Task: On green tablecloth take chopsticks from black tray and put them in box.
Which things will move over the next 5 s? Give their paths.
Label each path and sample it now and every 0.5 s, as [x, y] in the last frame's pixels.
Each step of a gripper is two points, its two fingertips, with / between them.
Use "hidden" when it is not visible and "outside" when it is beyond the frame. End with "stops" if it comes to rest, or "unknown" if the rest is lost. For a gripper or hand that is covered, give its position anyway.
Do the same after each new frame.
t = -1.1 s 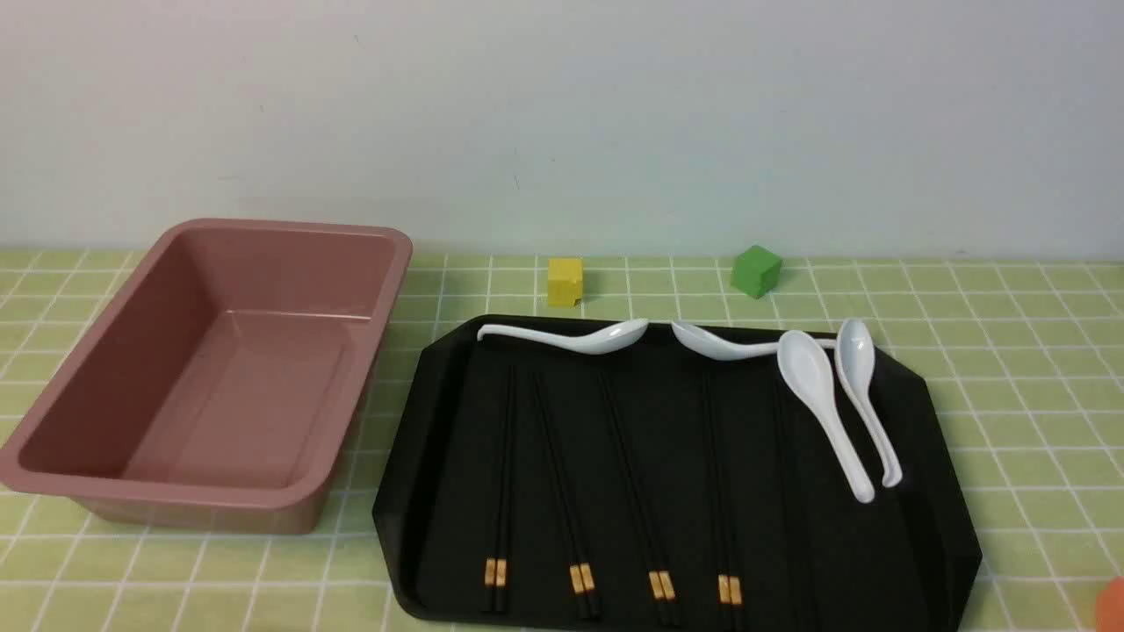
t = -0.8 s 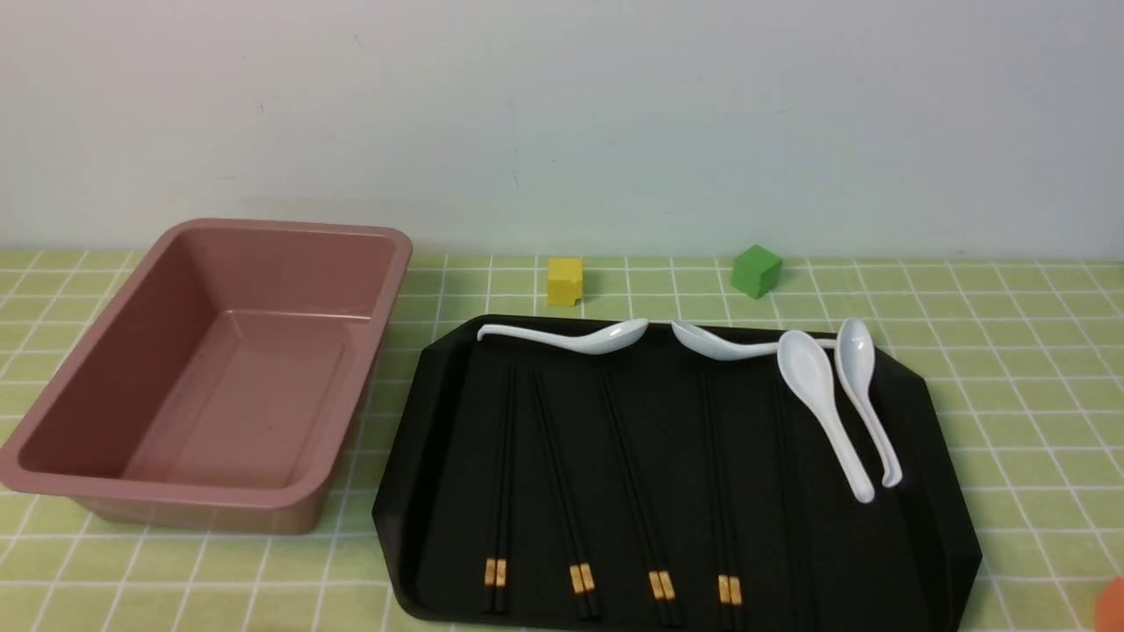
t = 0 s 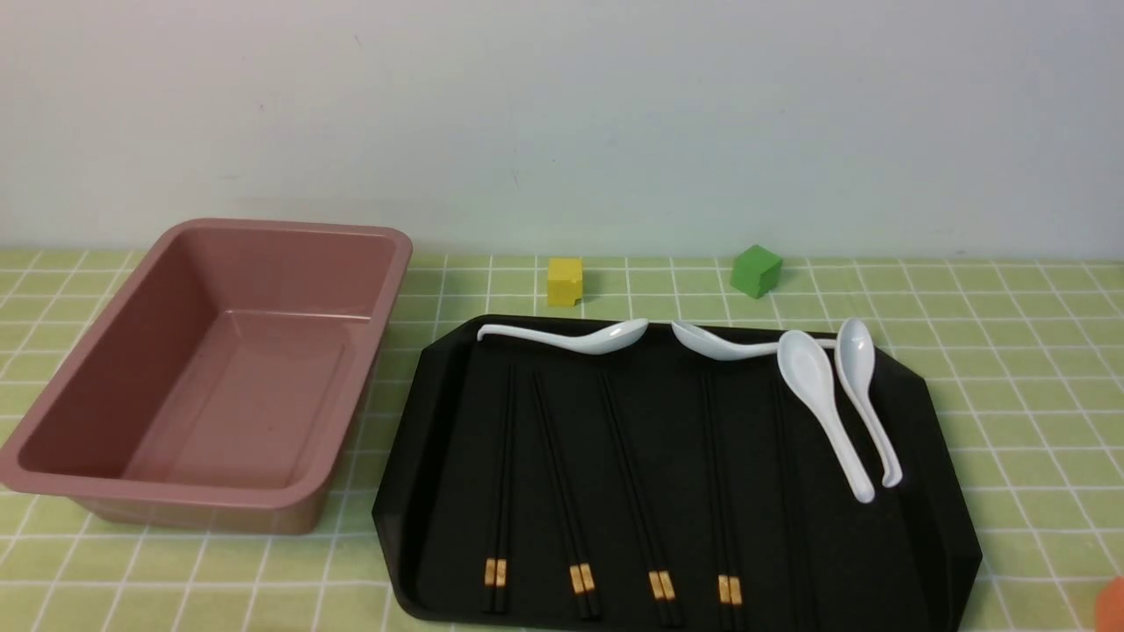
pair of black chopsticks with gold bands: [502, 490] [502, 490] [502, 490] [502, 490] [502, 490] [502, 490] [502, 490] [517, 446] [231, 296] [222, 337] [235, 392]
robot's left gripper: outside outside outside [126, 609]/[126, 609] [370, 553]/[373, 552] [496, 503]/[541, 495] [475, 521]/[518, 516] [507, 490]/[524, 488] [208, 306]/[228, 302] [226, 382]/[260, 377] [139, 295]/[139, 295]

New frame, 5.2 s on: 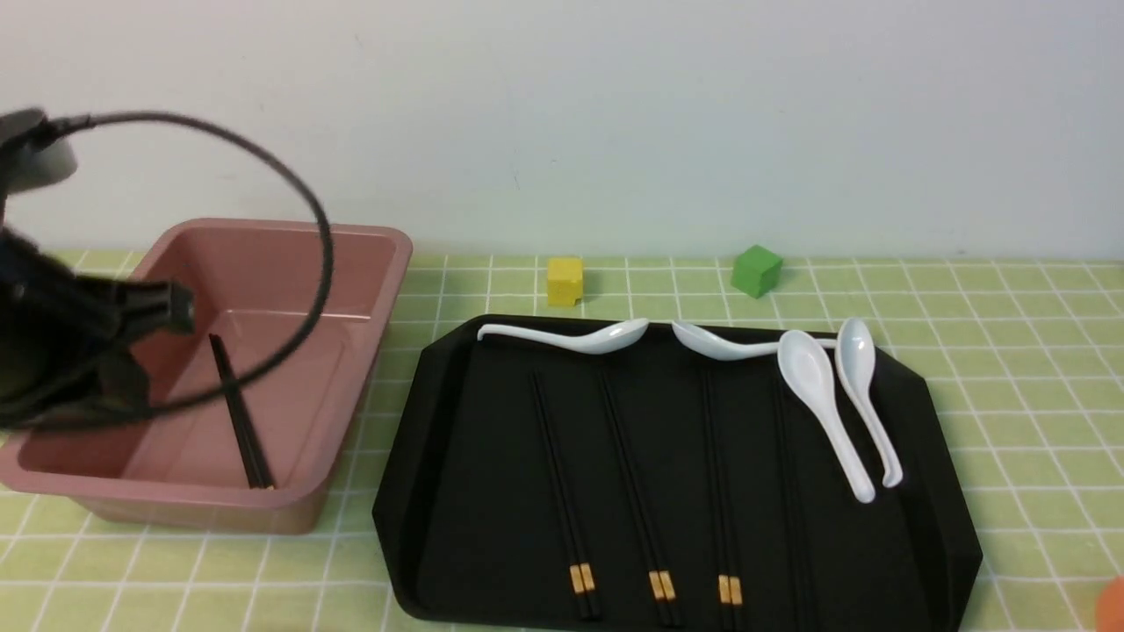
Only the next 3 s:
robot's left gripper: [132, 382]/[132, 382] [105, 485]/[105, 485] [106, 495]/[106, 495] [7, 518]/[7, 518] outside outside outside

